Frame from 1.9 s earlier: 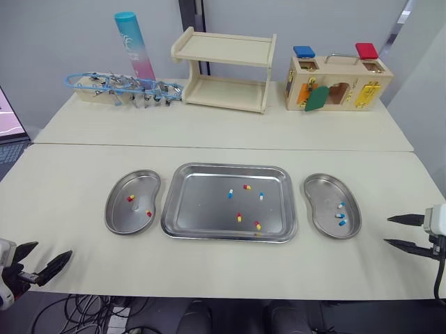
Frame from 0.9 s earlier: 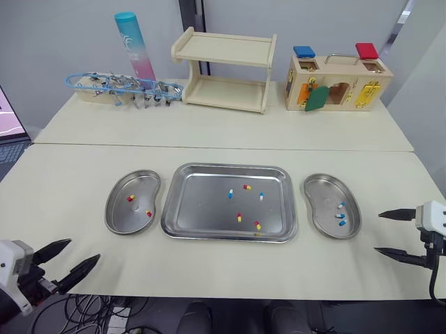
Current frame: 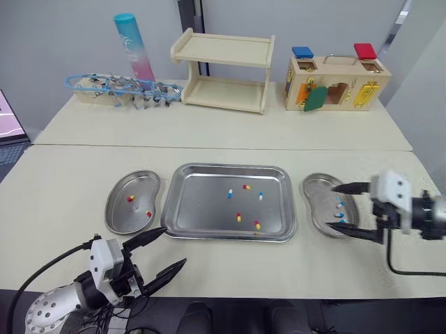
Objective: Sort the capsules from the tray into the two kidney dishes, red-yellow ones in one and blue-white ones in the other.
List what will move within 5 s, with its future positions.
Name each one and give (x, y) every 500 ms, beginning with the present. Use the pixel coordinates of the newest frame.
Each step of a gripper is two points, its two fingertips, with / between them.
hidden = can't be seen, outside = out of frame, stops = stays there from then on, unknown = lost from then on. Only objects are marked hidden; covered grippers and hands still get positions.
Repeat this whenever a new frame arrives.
blue-white capsule: (231, 193) (231, 193) (231, 193) (231, 193) (231, 193) hidden hidden hidden hidden (331, 217) (332, 217)
left gripper: (167, 228)/(187, 259) (170, 229)/(190, 259) (171, 227)/(191, 256) (171, 228)/(191, 258) (172, 229)/(192, 259) (176, 229)/(196, 259) (191, 225)/(207, 259) (206, 220)/(218, 259) (210, 217)/(222, 257) (174, 225)/(190, 257) (93, 243)/(119, 261)
right gripper: (331, 189)/(325, 223) (251, 184)/(245, 208) (233, 185)/(227, 199) (230, 190)/(223, 201) (231, 191)/(225, 198) (238, 192)/(235, 196) (276, 196)/(273, 200) (314, 199)/(310, 204) (337, 197)/(328, 210) (353, 194)/(338, 218) (377, 208)/(367, 237)

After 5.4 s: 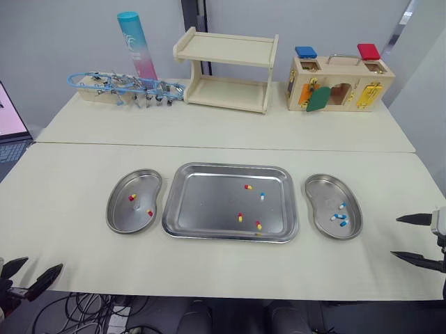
red-yellow capsule: (240, 218) (240, 218) (240, 218) (240, 218) (240, 218) (240, 218) (239, 218) hidden hidden (230, 212) (229, 211)
left gripper: (29, 257)/(63, 264) (44, 246)/(77, 256) (73, 233)/(102, 246) (155, 215)/(167, 232) (237, 198)/(233, 219) (238, 205)/(230, 223) (244, 209)/(237, 223) (243, 211)/(238, 219) (237, 209)/(235, 216) (227, 202)/(228, 216) (230, 206)/(231, 216)
right gripper: (396, 219)/(390, 252) (367, 216)/(363, 252) (339, 215)/(335, 253) (312, 221)/(304, 257) (286, 227)/(272, 261) (282, 234)/(270, 268) (283, 236)/(271, 271) (285, 233)/(272, 267) (285, 229)/(272, 263) (281, 226)/(268, 260) (283, 225)/(269, 258)

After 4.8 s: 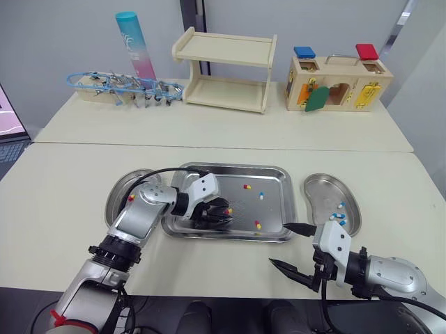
red-yellow capsule: (229, 211) (229, 210) (181, 187) (134, 194) (138, 214) (138, 214) (138, 214) (138, 214) (138, 214) (138, 214) hidden
left gripper: (229, 205)/(233, 219) (230, 208)/(229, 212) (183, 186)/(182, 189) (134, 194)/(135, 196) (98, 191)/(117, 202) (52, 222)/(83, 230) (31, 244)/(65, 251) (77, 232)/(103, 243) (158, 202)/(170, 218) (226, 175)/(228, 192) (246, 178)/(248, 193)
right gripper: (283, 225)/(269, 258) (282, 225)/(268, 259) (269, 219)/(259, 255) (249, 211)/(240, 247) (252, 209)/(246, 245) (344, 206)/(336, 238) (385, 209)/(376, 240) (363, 215)/(352, 245) (323, 219)/(307, 247) (289, 221)/(270, 248) (285, 222)/(263, 246)

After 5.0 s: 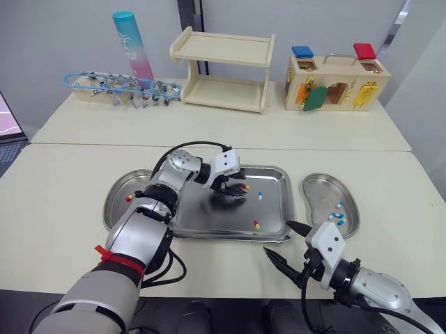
red-yellow capsule: (246, 187) (250, 189) (225, 179) (149, 183) hidden (120, 211) (123, 209) (121, 211) (121, 211) (123, 209) hidden
left gripper: (246, 178)/(248, 193) (251, 187)/(251, 191) (225, 177)/(225, 182) (149, 183)/(150, 186) (115, 183)/(136, 190) (75, 194)/(108, 203) (36, 241)/(70, 246) (27, 257)/(62, 262) (27, 257)/(61, 265) (143, 198)/(157, 229) (242, 196)/(238, 212)
right gripper: (285, 222)/(263, 246) (284, 224)/(261, 249) (278, 217)/(259, 245) (263, 211)/(250, 243) (255, 210)/(246, 245) (259, 209)/(249, 244) (315, 214)/(308, 250) (380, 219)/(371, 250) (346, 229)/(341, 266) (291, 232)/(277, 266) (290, 228)/(272, 259)

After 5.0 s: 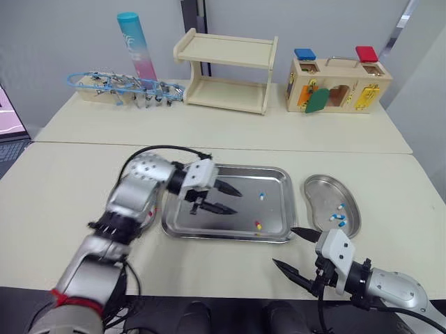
red-yellow capsule: (259, 225) (259, 225) (259, 225) (255, 222) (210, 200) (165, 193) (138, 203) (127, 208) stops
left gripper: (242, 196)/(238, 212) (261, 213)/(252, 228) (261, 220)/(254, 231) (256, 220)/(253, 226) (210, 199)/(209, 203) (161, 187)/(166, 191) (128, 190)/(141, 192) (99, 204)/(120, 208) (74, 226)/(100, 233) (49, 248)/(80, 257) (138, 236)/(157, 263)
right gripper: (290, 228)/(272, 259) (289, 234)/(271, 262) (290, 236)/(272, 264) (289, 234)/(271, 263) (278, 224)/(263, 255) (268, 217)/(258, 250) (263, 215)/(256, 250) (292, 215)/(285, 249) (343, 216)/(335, 249) (394, 218)/(385, 248) (384, 217)/(376, 248)

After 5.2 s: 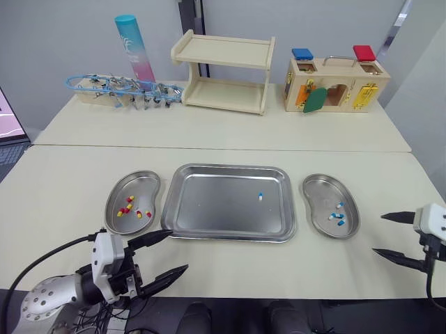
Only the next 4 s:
blue-white capsule: (261, 196) (261, 196) (262, 196) hidden hidden hidden (321, 217) stops
left gripper: (174, 231)/(188, 265) (184, 233)/(200, 267) (187, 233)/(203, 266) (188, 232)/(205, 266) (195, 231)/(210, 268) (217, 227)/(226, 271) (217, 227)/(227, 270) (111, 232)/(134, 259) (26, 236)/(59, 250)
right gripper: (380, 216)/(372, 248) (317, 194)/(308, 218) (267, 189)/(259, 200) (262, 193)/(258, 199) (271, 197)/(268, 199) (332, 202)/(329, 205) (342, 194)/(330, 205) (367, 195)/(360, 218) (387, 195)/(383, 228)

